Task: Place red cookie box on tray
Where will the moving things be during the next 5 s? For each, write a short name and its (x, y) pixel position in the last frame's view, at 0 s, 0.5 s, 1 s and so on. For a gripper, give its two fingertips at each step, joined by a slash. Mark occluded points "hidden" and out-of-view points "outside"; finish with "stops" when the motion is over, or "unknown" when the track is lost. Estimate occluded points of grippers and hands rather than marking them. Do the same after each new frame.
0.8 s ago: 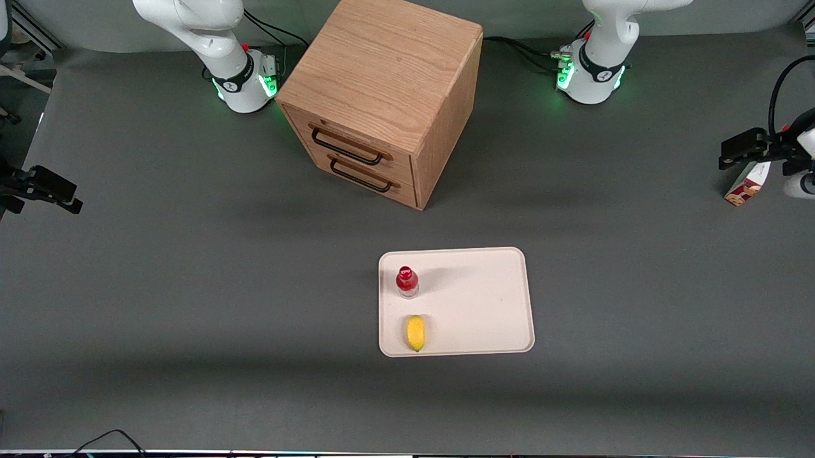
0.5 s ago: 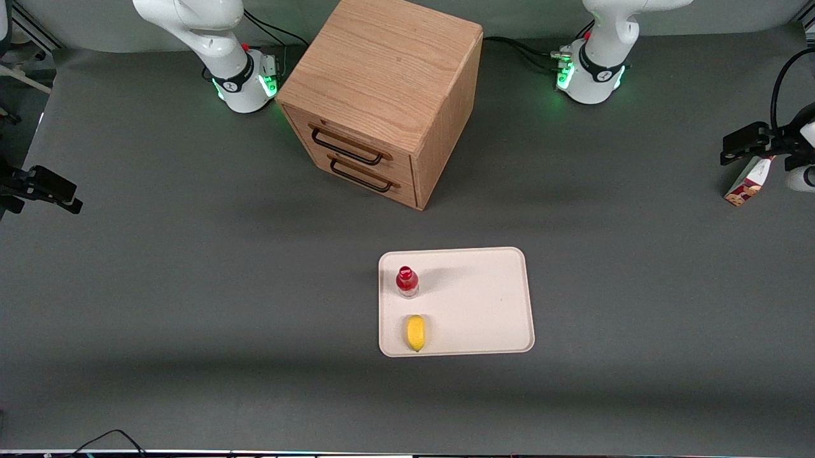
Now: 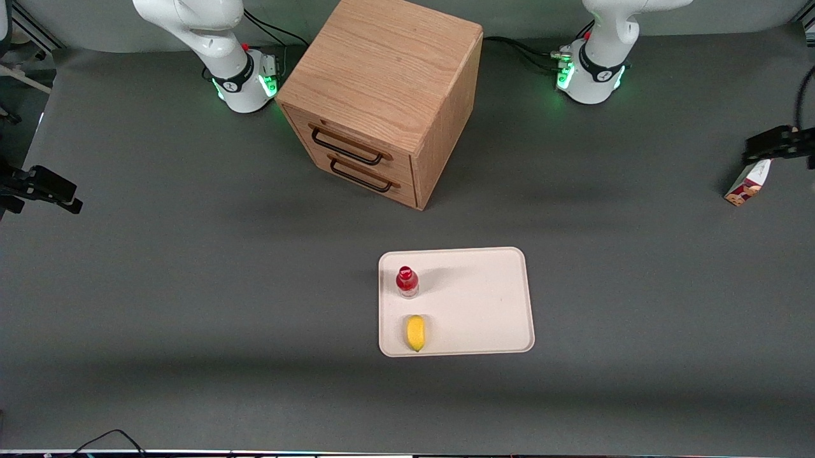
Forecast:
red cookie box: (762, 167) (762, 167) (762, 167) (762, 167) (762, 167) (764, 168) (797, 177) hidden hidden (646, 237) (562, 277)
gripper: (741, 161)/(801, 165) outside (814, 134)/outside (770, 139)/(803, 157) (743, 152)/(772, 170) (754, 165)/(762, 169) (783, 176)/(787, 179) outside (782, 207)/(788, 208) (631, 236)/(636, 236) (529, 280)/(534, 280)

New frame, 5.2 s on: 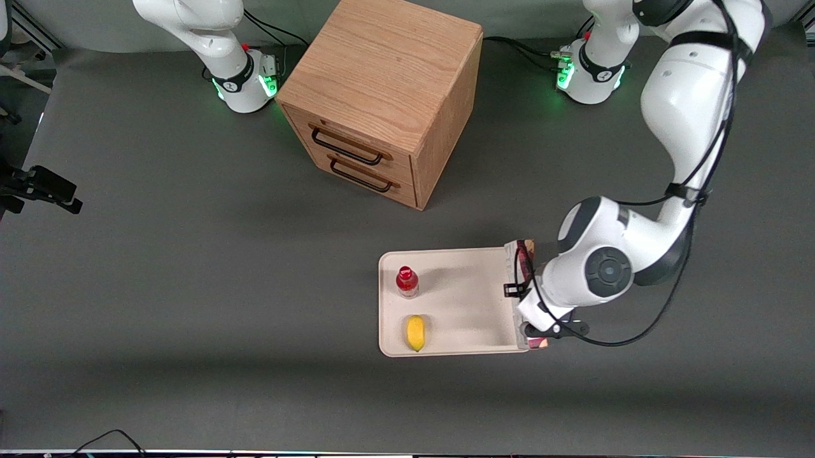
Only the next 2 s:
gripper: (517, 292)/(521, 292) (508, 289)/(512, 289) (502, 292)/(530, 293) (547, 279)/(589, 277) (681, 206)/(734, 206)

